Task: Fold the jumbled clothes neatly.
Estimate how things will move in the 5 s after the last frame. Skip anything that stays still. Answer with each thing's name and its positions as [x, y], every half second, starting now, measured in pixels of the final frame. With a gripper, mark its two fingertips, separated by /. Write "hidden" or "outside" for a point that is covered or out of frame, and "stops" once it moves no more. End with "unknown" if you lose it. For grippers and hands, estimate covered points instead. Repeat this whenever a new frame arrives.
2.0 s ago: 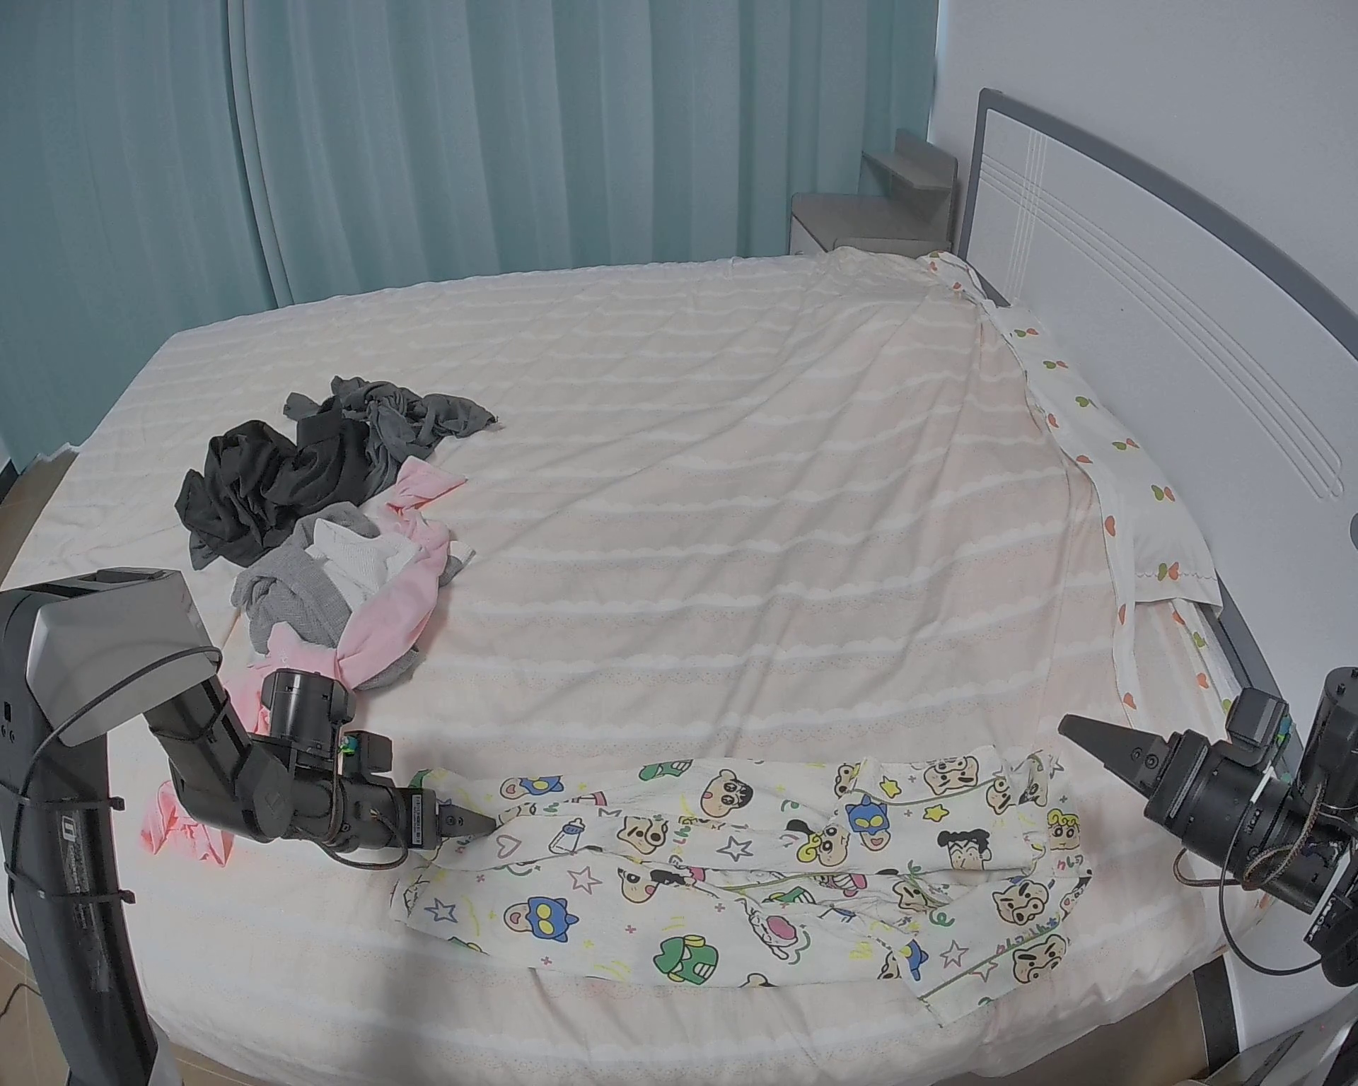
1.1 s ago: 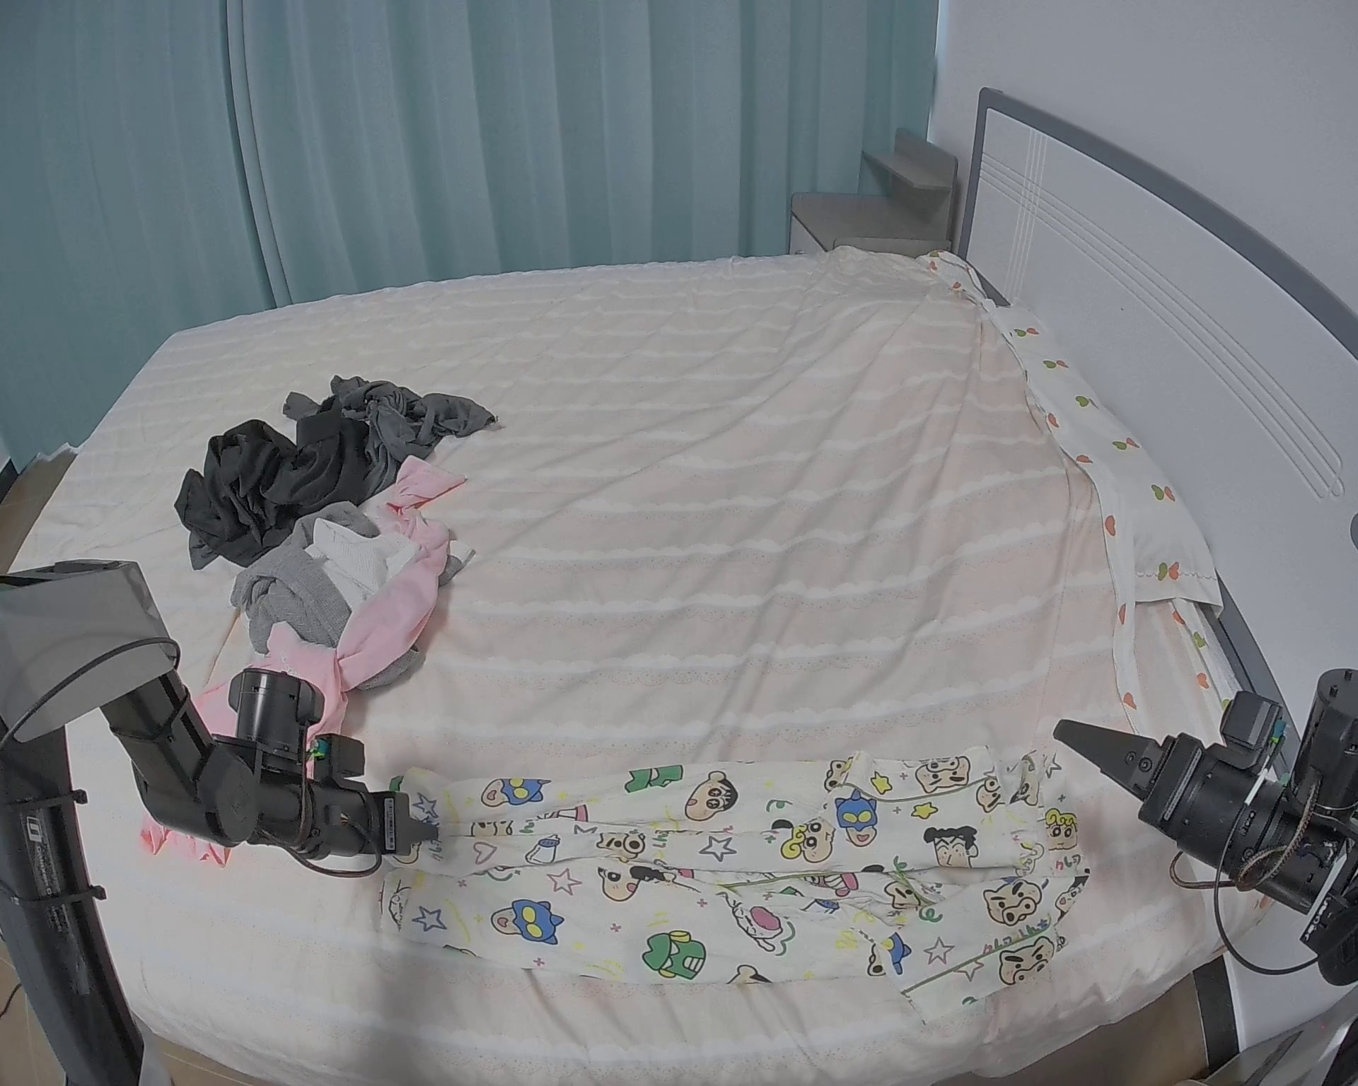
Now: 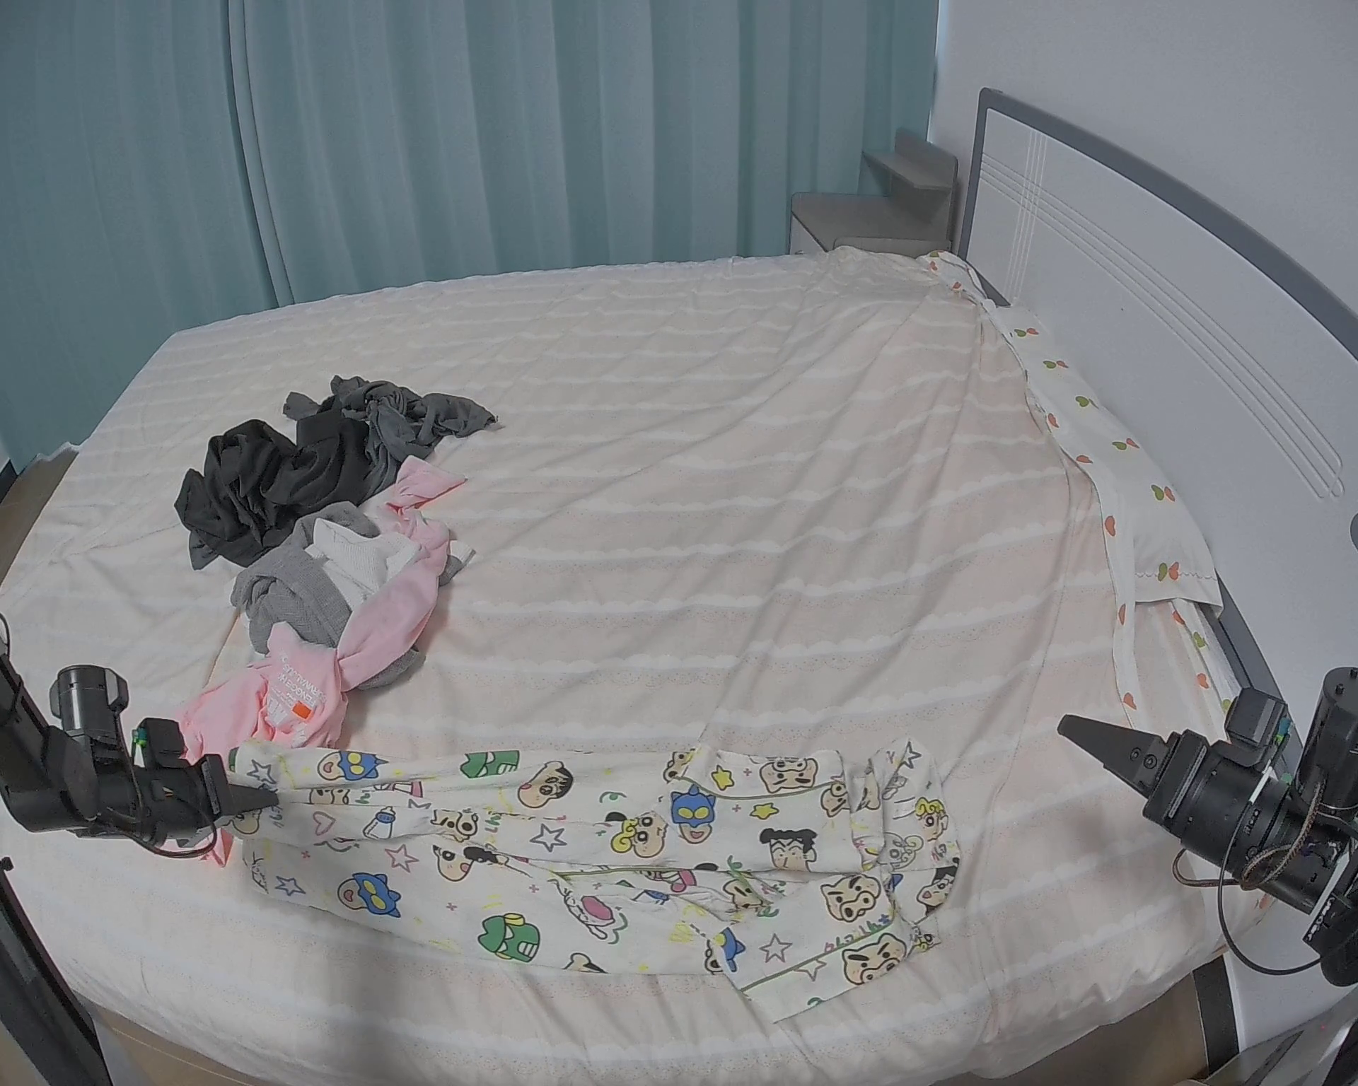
white cartoon-print garment: [613, 865] [560, 862] [558, 858] [631, 848] [691, 853] [705, 861] [708, 868] stops
robot's left gripper: [260, 798]/[264, 795] [196, 786]/[198, 783] [273, 731]/[276, 727] [498, 690]/[505, 687] [756, 696]/[764, 692] [761, 720]/[849, 684] [698, 691]/[815, 634] [474, 867]/[547, 800] [433, 940]/[463, 872] [433, 968]/[465, 898] [434, 969]/[466, 900]
robot's right gripper: [1069, 712]/[1111, 750] [1071, 710]/[1112, 748] [1072, 708]/[1113, 746] [1076, 703]/[1116, 742] [1081, 698]/[1120, 737] [1082, 697]/[1121, 737] [1076, 702]/[1115, 741] [957, 707]/[1017, 732] [807, 739]/[886, 718] [766, 779]/[845, 737] [785, 776]/[807, 764]

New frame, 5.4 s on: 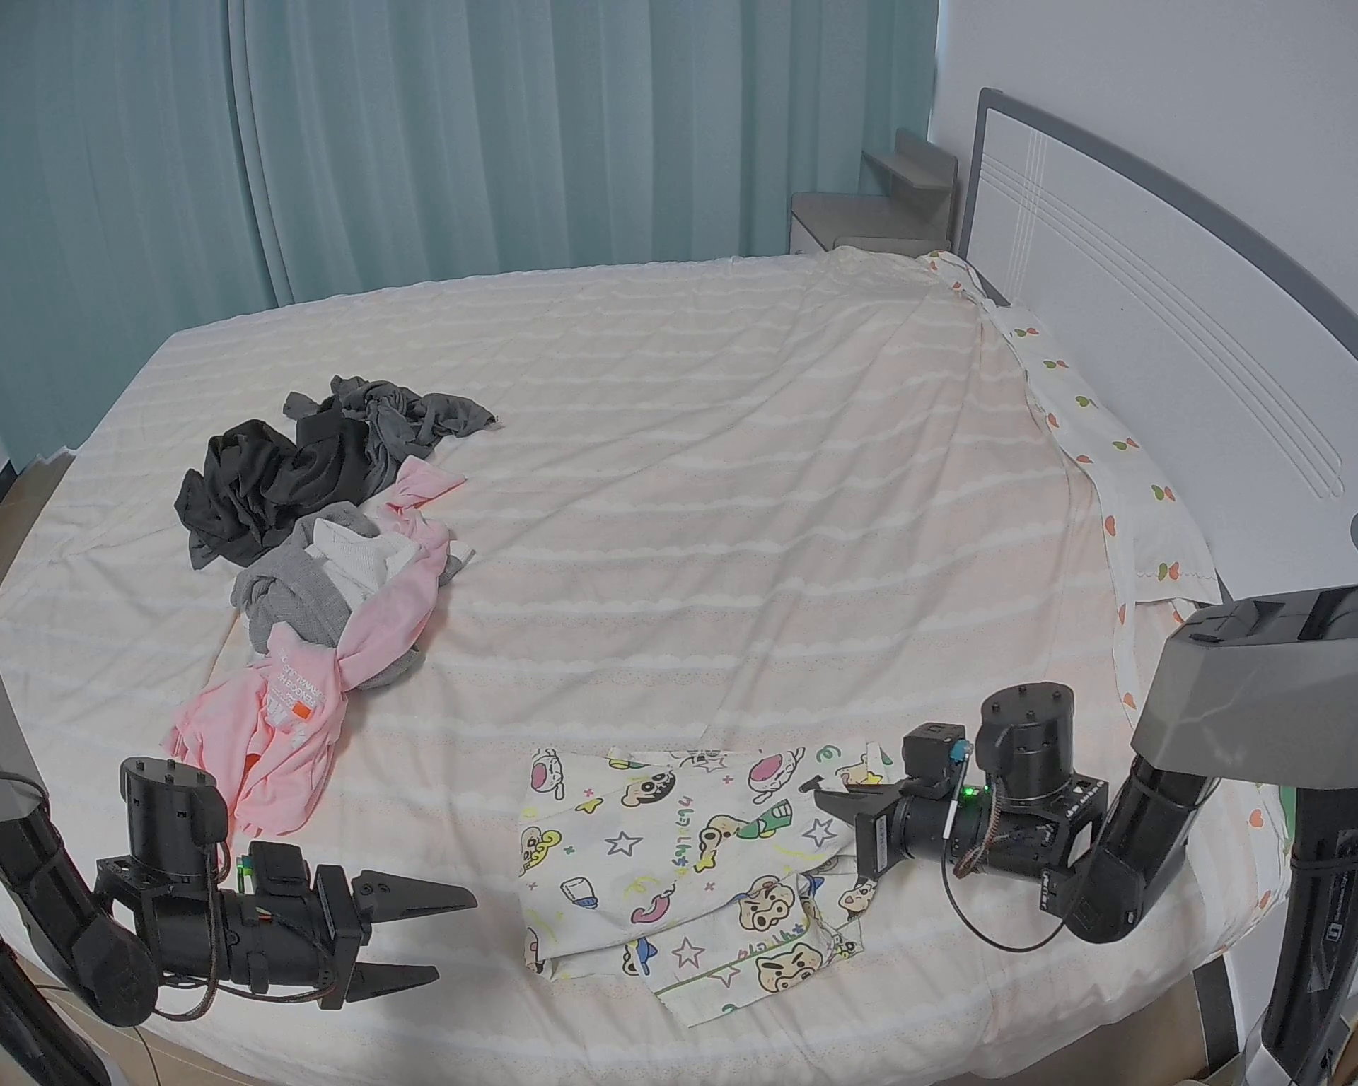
robot's left gripper: [434, 969]/[466, 900] [434, 971]/[466, 902] [434, 973]/[466, 905] [434, 974]/[467, 905] [434, 974]/[467, 906] [434, 974]/[467, 906] [434, 969]/[468, 902] [467, 869]/[523, 801] [526, 865]/[595, 811] [515, 875]/[592, 840] [526, 867]/[609, 843]
robot's right gripper: [821, 788]/[825, 785] [880, 883]/[883, 880] [880, 946]/[906, 925] [850, 935]/[926, 873] [713, 915]/[794, 862] [676, 1001]/[753, 945] [719, 1023]/[796, 964] [852, 874]/[918, 860] [871, 831]/[934, 832] [850, 827]/[912, 827] [825, 835]/[885, 834]

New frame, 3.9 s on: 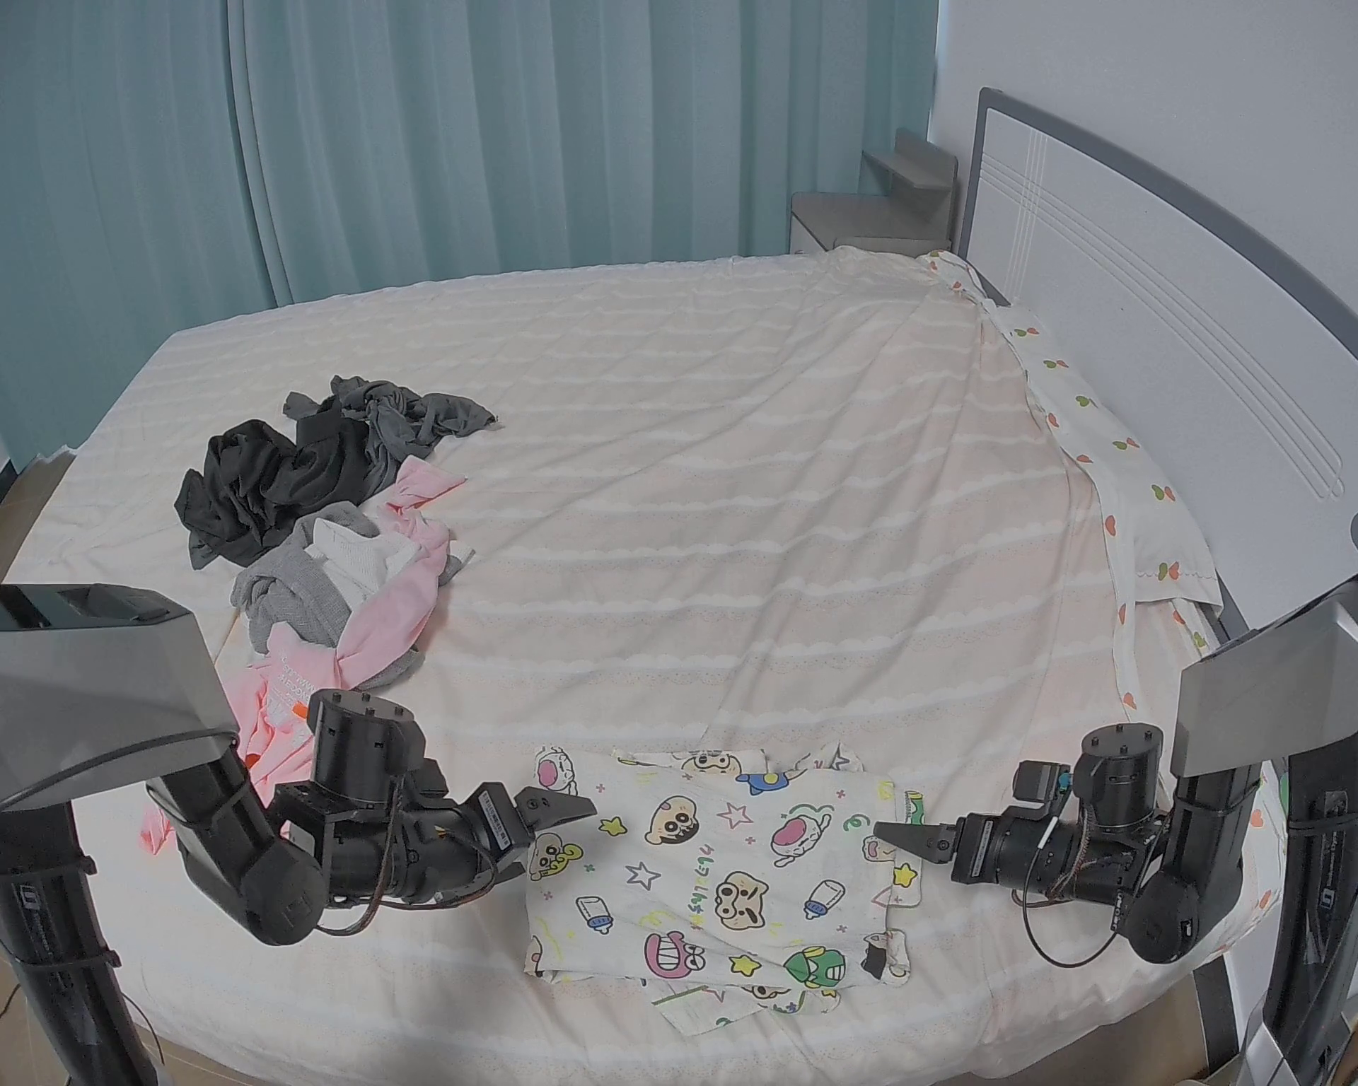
robot's left gripper: [523, 863]/[590, 806] [512, 875]/[588, 837] [521, 869]/[604, 844] [545, 872]/[628, 849] [563, 871]/[624, 854] [592, 858]/[597, 856] [595, 835]/[600, 833] [593, 831]/[598, 829] [589, 834]/[593, 832] stops
robot's right gripper: [876, 822]/[938, 825] [855, 825]/[918, 827] [830, 835]/[892, 834] [804, 850]/[866, 845] [791, 862]/[851, 853] [821, 857]/[824, 856] stops

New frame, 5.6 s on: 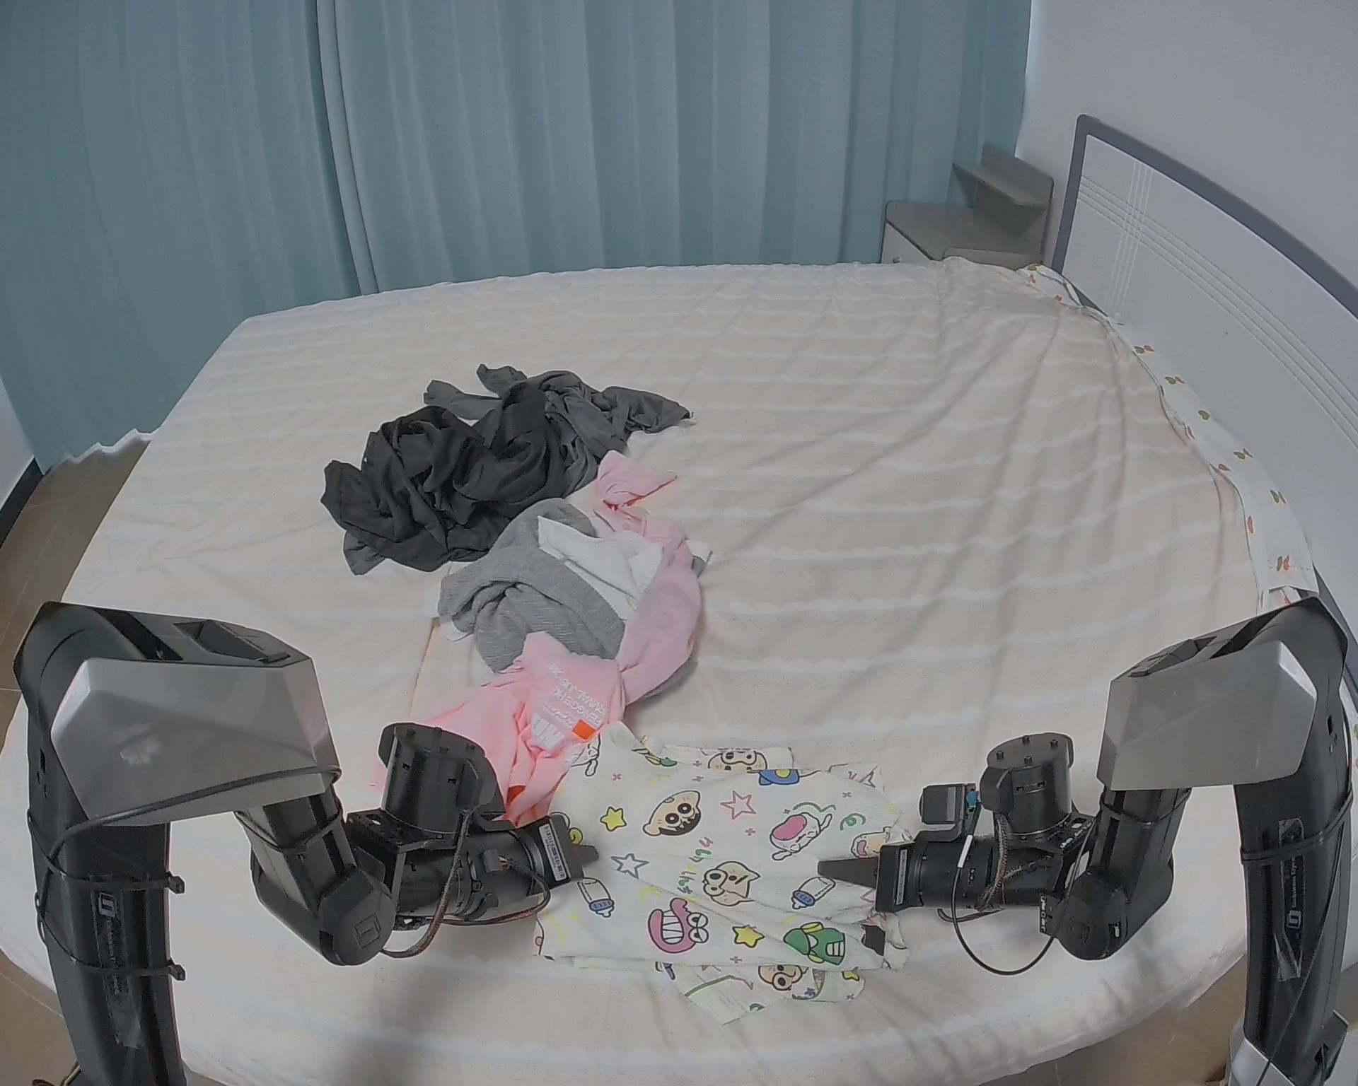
robot's left gripper: [584, 849]/[589, 847] [583, 853]/[588, 851] [555, 866]/[619, 840] [502, 812]/[577, 773] [349, 728]/[413, 681] [139, 820]/[193, 795] [13, 882]/[75, 891] [74, 912]/[177, 982] stops
robot's right gripper: [820, 857]/[824, 856] [822, 856]/[826, 855] [808, 852]/[859, 846] [856, 779]/[926, 777] [1042, 653]/[1110, 661] [1230, 726]/[1287, 720] [1352, 834]/outside [1274, 914]/[1346, 862] stops

